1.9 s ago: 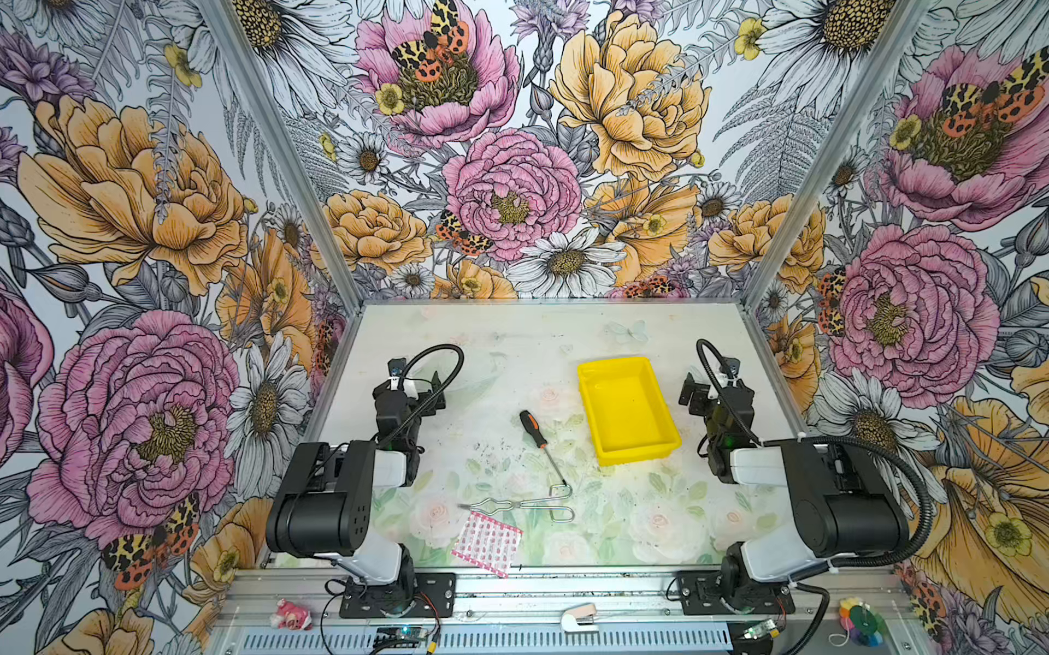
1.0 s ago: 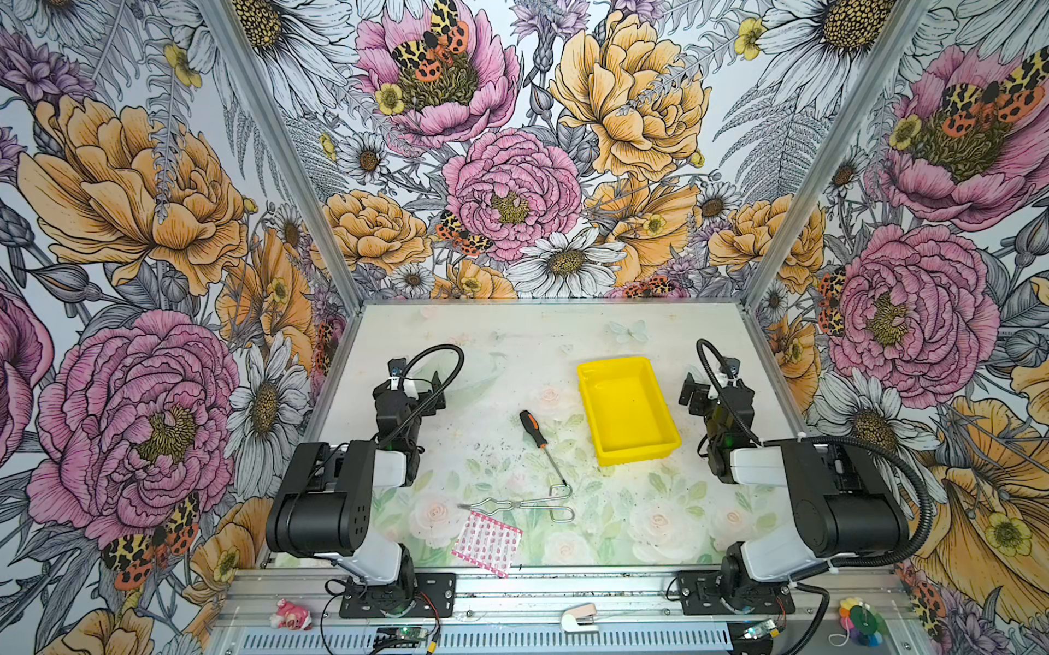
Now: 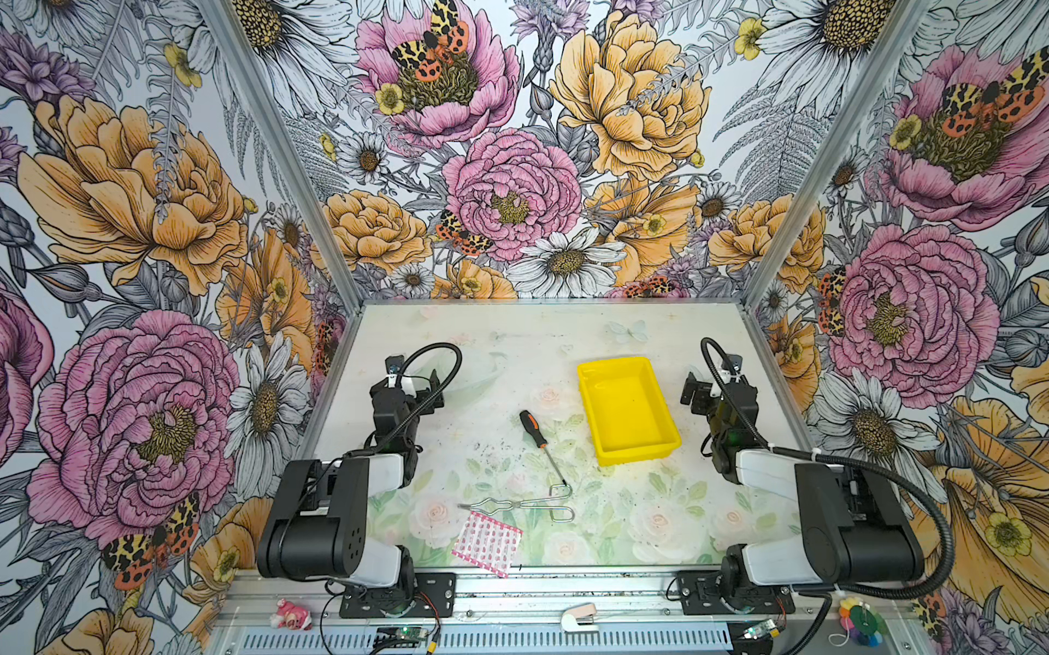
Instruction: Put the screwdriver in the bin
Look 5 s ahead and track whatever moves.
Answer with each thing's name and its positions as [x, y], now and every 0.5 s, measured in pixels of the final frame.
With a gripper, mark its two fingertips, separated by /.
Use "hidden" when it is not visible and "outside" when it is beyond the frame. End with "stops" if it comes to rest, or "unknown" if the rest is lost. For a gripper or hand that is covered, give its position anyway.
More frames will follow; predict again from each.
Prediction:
black and orange screwdriver: [543, 445] [543, 445] [543, 445] [542, 446] [540, 451] [544, 440] [549, 425] [563, 407] [594, 398] [615, 402] [620, 404]
left gripper: [395, 401]/[433, 401] [438, 407]/[471, 411] [480, 413]/[509, 420] [517, 420]/[540, 429] [529, 433]/[542, 436] [536, 423]/[547, 425] [541, 408]/[553, 410] [555, 391]/[567, 393] [586, 384]/[598, 386] [607, 389]/[619, 390] [611, 392]/[623, 393]
right gripper: [684, 403]/[692, 382] [668, 404]/[674, 382] [652, 405]/[655, 382] [639, 407]/[641, 382] [641, 410]/[639, 386] [647, 411]/[645, 386] [654, 410]/[653, 385] [662, 410]/[660, 386] [665, 415]/[664, 390] stops

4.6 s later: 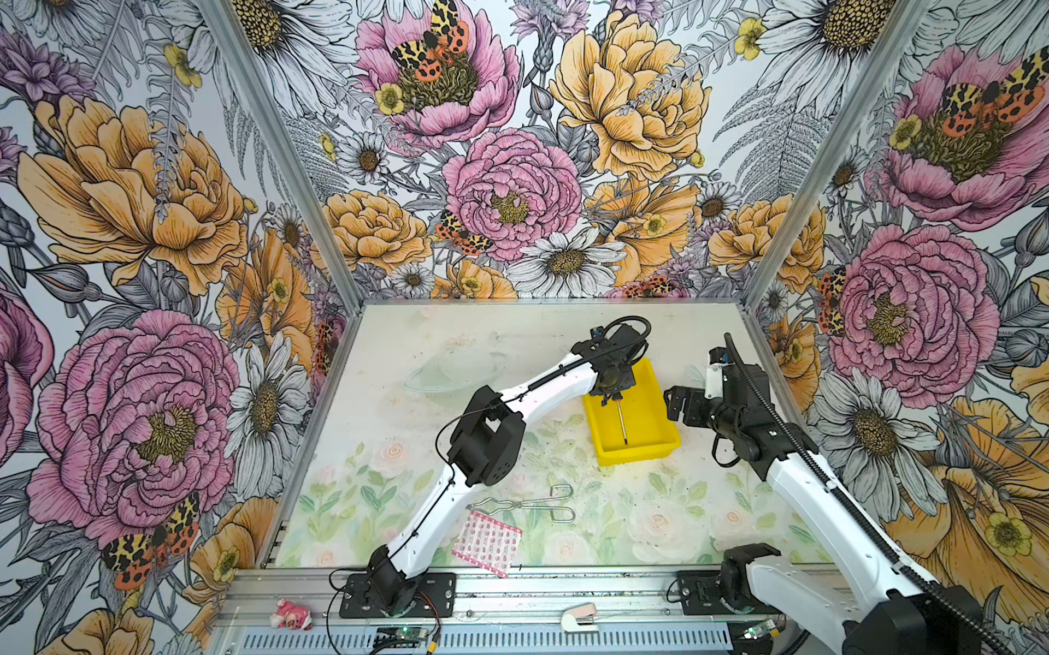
left gripper: [611, 390]/[623, 391] [611, 392]/[623, 394] [611, 394]/[623, 396] [611, 395]/[623, 396] [610, 395]/[626, 396] [605, 388]/[634, 392] [601, 374]/[637, 380] [537, 379]/[572, 386] [444, 405]/[481, 411] [388, 433]/[429, 433] [386, 443]/[429, 442]
right gripper: [669, 419]/[669, 395] [669, 420]/[669, 395] [669, 421]/[669, 396] [669, 421]/[669, 396] [670, 421]/[670, 396] [674, 421]/[674, 396] [678, 420]/[680, 395] [696, 414]/[704, 391] [703, 419]/[714, 396] [697, 434]/[706, 411] [696, 440]/[704, 417]

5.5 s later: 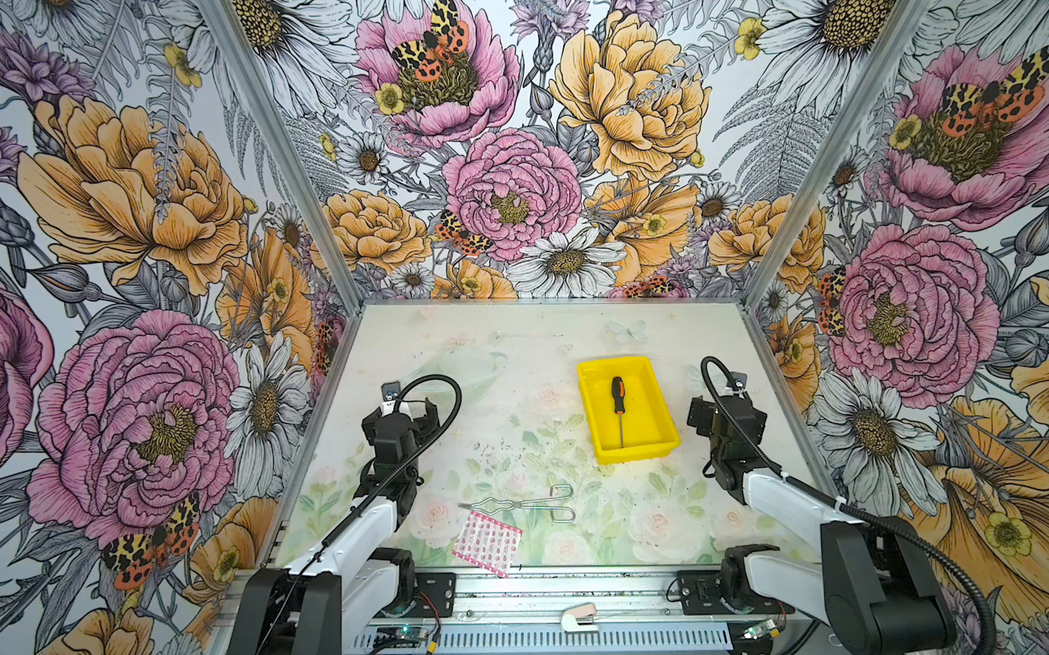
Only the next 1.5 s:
left gripper: [385, 432]/[426, 431] [389, 418]/[430, 418] [392, 408]/[432, 408] [395, 404]/[434, 404]
right gripper: [690, 427]/[697, 406] [682, 413]/[689, 393] [680, 405]/[687, 384] [680, 403]/[687, 382]

